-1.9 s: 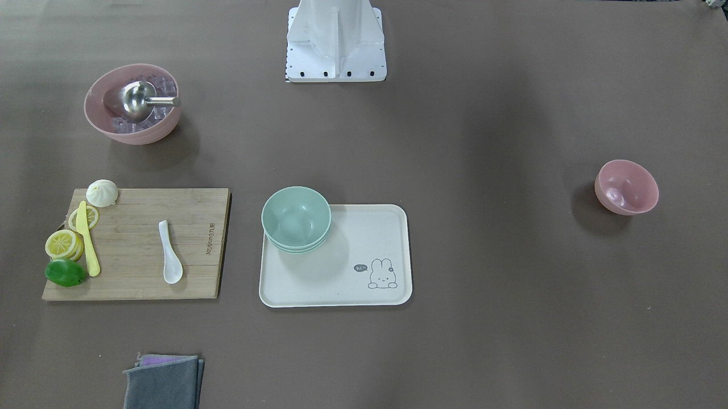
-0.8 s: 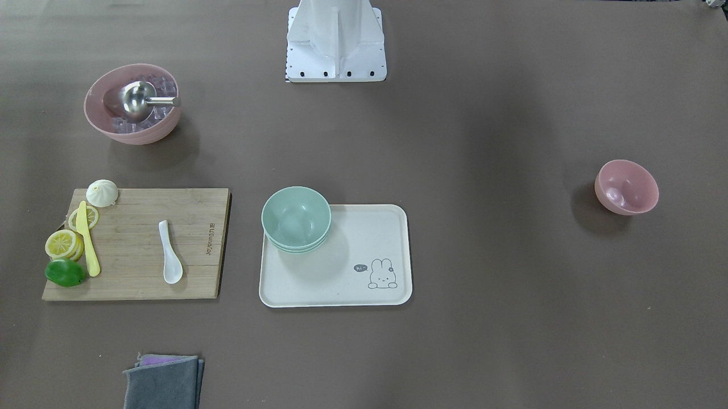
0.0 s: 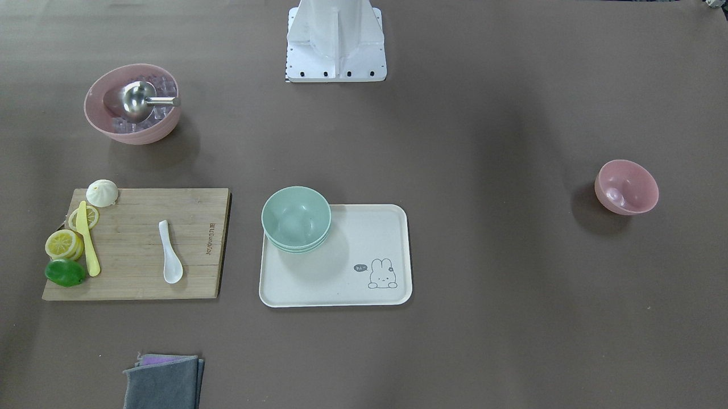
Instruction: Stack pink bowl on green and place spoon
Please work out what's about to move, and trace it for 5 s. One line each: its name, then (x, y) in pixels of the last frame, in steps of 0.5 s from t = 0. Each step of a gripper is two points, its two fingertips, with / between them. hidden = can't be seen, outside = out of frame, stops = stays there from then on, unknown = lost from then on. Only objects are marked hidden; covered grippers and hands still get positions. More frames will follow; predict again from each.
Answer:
small pink bowl: (627, 187) (627, 187) (627, 187) (627, 187) (623, 186) (614, 183) (597, 184) (502, 188) (406, 190) (336, 195) (302, 203)
robot's left gripper: outside outside/(710, 169) (721, 192)/(679, 184) (688, 196)/(654, 189) (671, 196)/(645, 189) (652, 192)/(651, 191) (626, 188)/(624, 187) (542, 190)/(541, 190) (425, 179)/(424, 179) (349, 187)/(348, 188) (331, 190)/(329, 191)
robot's right gripper: outside outside (19, 174)/outside (35, 178)/outside stops

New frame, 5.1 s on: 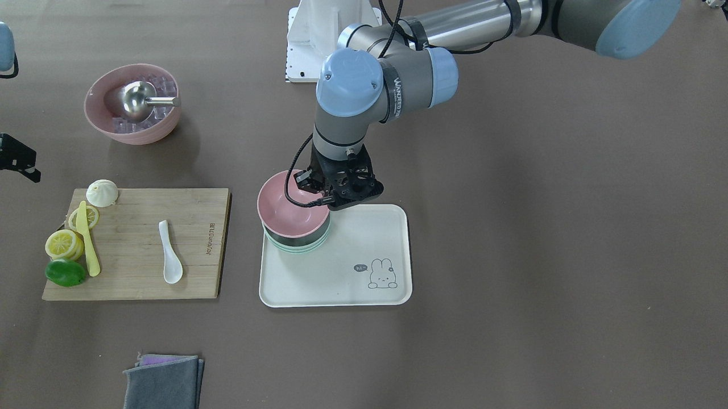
robot's left gripper: (329, 191)/(328, 192) (326, 200)/(324, 201) (327, 201)/(326, 201) (333, 201)/(326, 203) (378, 186)/(335, 194) (508, 163)/(461, 165) (692, 161)/(637, 155) outside outside outside outside
robot's right gripper: (37, 179)/outside (36, 179)/outside (37, 179)/outside (38, 180)/outside (41, 182)/outside (49, 186)/outside (87, 191)/(34, 208) (143, 197)/(95, 217) (173, 204)/(129, 223) (182, 208)/(138, 224) (180, 213)/(137, 225)

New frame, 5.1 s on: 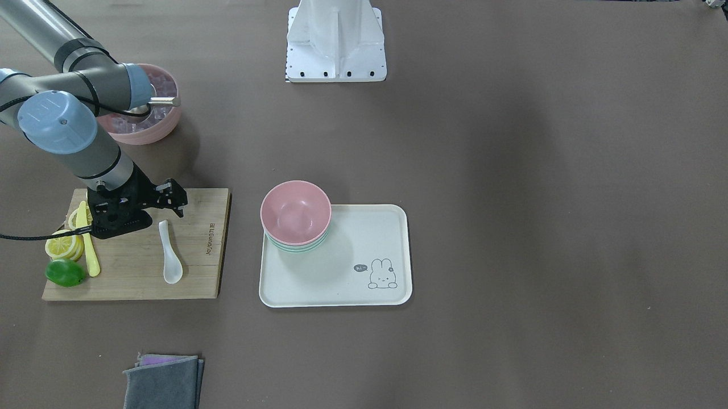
white soup spoon: (171, 254) (171, 254) (171, 254) (171, 254) (189, 247) (224, 233) (260, 219) (300, 207) (305, 205) (297, 208) (298, 205)
robot's right gripper: (180, 216)/(138, 227) (182, 226)/(145, 236) (176, 231)/(153, 237) (174, 232)/(155, 237) (172, 235)/(163, 238) (187, 229)/(177, 232) (256, 198)/(245, 199) (315, 183)/(306, 183) (307, 189)/(298, 189) (299, 192)/(288, 192) (308, 194)/(267, 193)

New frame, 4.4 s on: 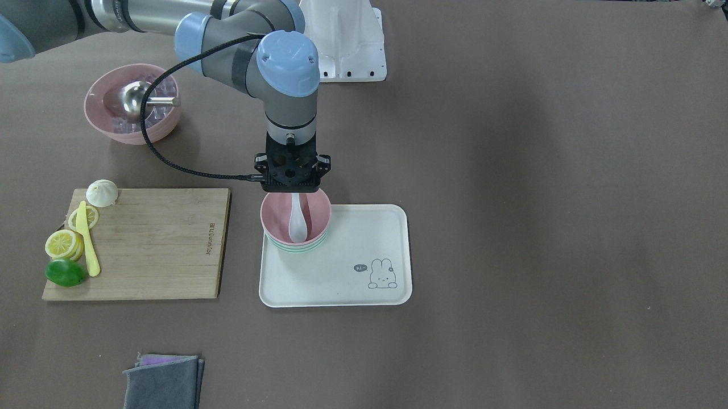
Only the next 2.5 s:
robot's right gripper: (299, 192)/(288, 191) (309, 192)/(272, 192) (253, 220)/(200, 221) (114, 242)/(53, 249) outside outside

